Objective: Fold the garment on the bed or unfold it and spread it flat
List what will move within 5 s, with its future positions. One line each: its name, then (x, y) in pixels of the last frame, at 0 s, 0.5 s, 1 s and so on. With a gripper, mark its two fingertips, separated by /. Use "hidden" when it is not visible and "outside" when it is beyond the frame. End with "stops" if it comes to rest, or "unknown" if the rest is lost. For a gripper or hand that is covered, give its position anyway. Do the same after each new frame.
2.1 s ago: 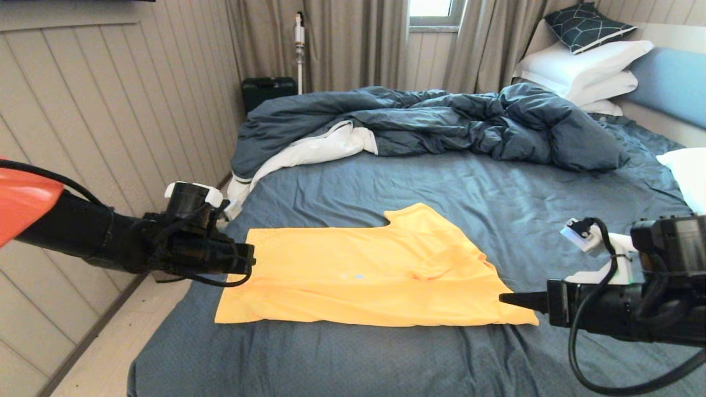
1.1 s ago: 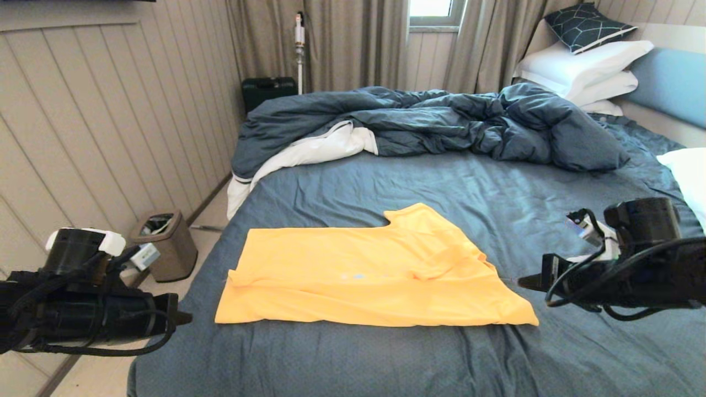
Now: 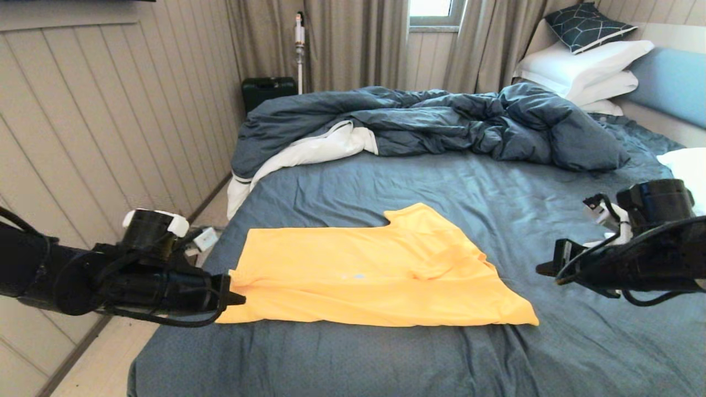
robot's left gripper: (241, 303)/(241, 302) (254, 291)/(255, 291) (250, 285)/(251, 285) (253, 265)/(254, 265) (249, 260)/(249, 260) (221, 276)/(228, 275) (185, 287)/(214, 275) (169, 299)/(203, 279) (191, 308)/(223, 286) (215, 309)/(248, 289) (226, 306)/(259, 286)
robot's right gripper: (537, 269)/(538, 270) (534, 254)/(536, 254) (527, 243)/(529, 244) (525, 250)/(527, 250) (526, 251)/(527, 252) (521, 253)/(530, 257) (512, 259)/(539, 272) (522, 265)/(560, 288) (528, 262)/(568, 289) (535, 264)/(577, 293) (536, 262)/(578, 292)

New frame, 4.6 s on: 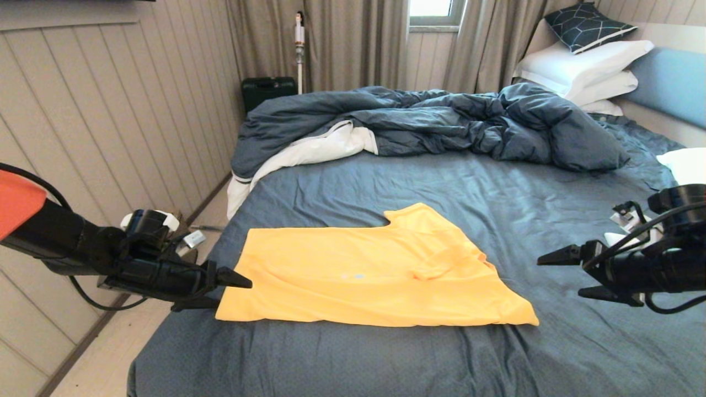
yellow T-shirt: (373, 277) (373, 277) (373, 277) (373, 277) (373, 277) (373, 277) (373, 277) (375, 278) (377, 280) (384, 289) (391, 304)
robot's left gripper: (219, 307)/(252, 287) (227, 306)/(259, 287) (239, 299)/(248, 293) (244, 296)/(245, 295) (244, 296)/(245, 296) (244, 297)/(245, 297) (244, 296)/(245, 296) (244, 300)/(244, 299) (237, 308)/(238, 308) (235, 316)/(236, 316) (225, 332)/(226, 332)
robot's right gripper: (535, 263)/(578, 293) (536, 262)/(579, 292) (533, 263)/(576, 291) (512, 276)/(553, 299) (484, 284)/(524, 302) (479, 286)/(519, 303) (480, 295)/(501, 303) (488, 303)/(490, 304) (499, 308)/(501, 308) (517, 321)/(519, 322) (538, 335)/(540, 335)

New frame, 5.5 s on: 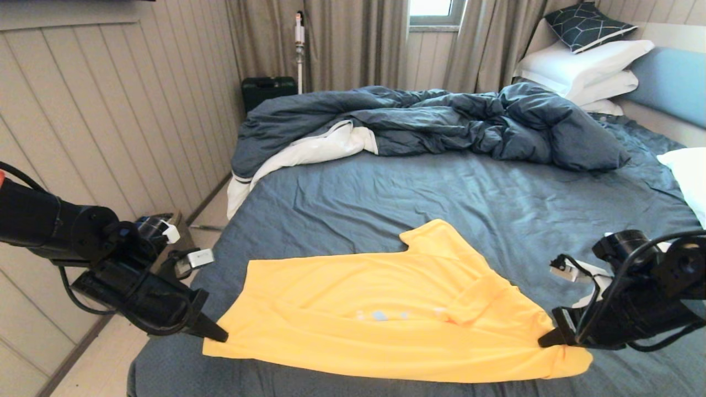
robot's left gripper: (221, 342)/(222, 342) (214, 351)/(224, 349) (200, 330)/(227, 326) (202, 294)/(225, 288) (222, 265)/(223, 264) (230, 256)/(239, 252) (230, 265)/(253, 252) (232, 273)/(260, 258) (240, 278)/(270, 262) (250, 280)/(277, 267) (266, 274)/(267, 274)
robot's right gripper: (541, 344)/(543, 345) (535, 351)/(551, 352) (534, 332)/(569, 336) (540, 292)/(567, 297) (534, 277)/(535, 277) (513, 263)/(527, 267) (495, 258)/(523, 264) (491, 260)/(525, 268) stops

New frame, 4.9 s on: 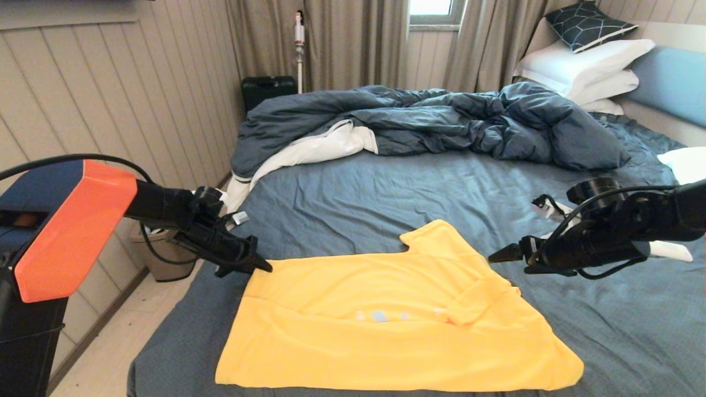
robot's left gripper: (264, 276)/(270, 273) (265, 273)/(266, 273) (266, 272)/(266, 271) (267, 271)/(267, 271) (267, 272)/(268, 272) (267, 273)/(267, 272) (268, 267)/(269, 267) (266, 266)/(267, 266) (259, 264)/(260, 263) (253, 272)/(254, 272) (252, 278)/(253, 277)
robot's right gripper: (489, 262)/(526, 271) (487, 256)/(523, 265) (477, 257)/(512, 268) (464, 244)/(495, 259) (457, 247)/(487, 262) (455, 253)/(478, 264) (469, 259)/(471, 260) (471, 254)/(473, 255) (484, 253)/(485, 253) (492, 256)/(494, 256) (498, 267)/(500, 267)

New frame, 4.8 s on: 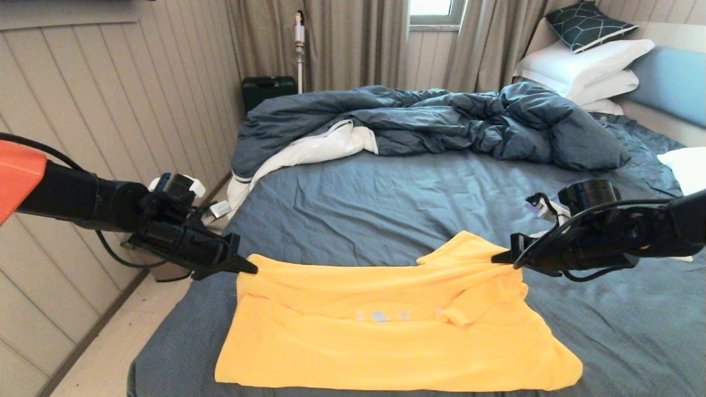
yellow T-shirt: (397, 324) (399, 330) (401, 335) stops
robot's left gripper: (253, 274)/(254, 274) (249, 288)/(250, 288) (244, 305)/(245, 305) (244, 317)/(246, 316) (229, 322)/(252, 315) (221, 308)/(253, 299) (222, 294)/(255, 283) (236, 285)/(238, 284) (237, 285)/(237, 285) (235, 287)/(236, 287) (229, 285)/(229, 285)
robot's right gripper: (494, 261)/(496, 261) (502, 276)/(504, 277) (511, 290)/(512, 291) (508, 303)/(513, 304) (503, 300)/(527, 306) (510, 280)/(542, 290) (496, 275)/(529, 285) (478, 269)/(511, 279) (476, 270)/(496, 277) (489, 274)/(490, 274) (504, 281)/(505, 282)

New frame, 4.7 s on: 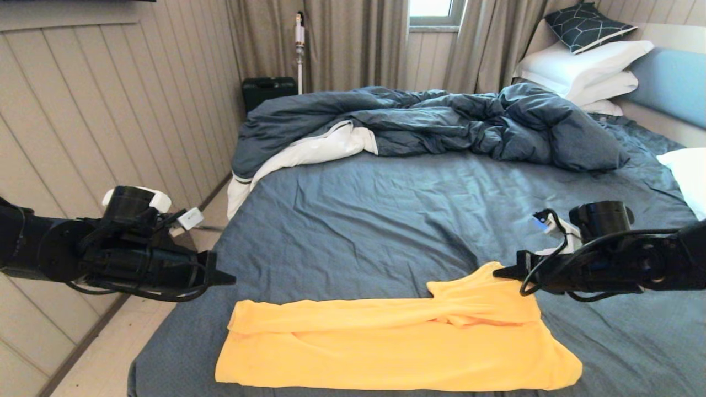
robot's left gripper: (231, 284)/(232, 284) (226, 287)/(227, 287) (226, 292)/(227, 292) (226, 296)/(226, 296) (208, 283)/(209, 283) (172, 297)/(173, 296) (170, 297)/(171, 297) (173, 298)/(174, 298) (176, 298)/(177, 298) (200, 286)/(201, 286) (247, 279)/(248, 279)
robot's right gripper: (495, 274)/(496, 275) (513, 297)/(514, 298) (529, 332)/(531, 332) (532, 320)/(556, 324) (523, 283)/(544, 289) (514, 293)/(515, 293) (500, 305)/(502, 305) (514, 328)/(516, 328) (532, 364)/(533, 364) (498, 305)/(500, 306) (443, 298)/(444, 298)

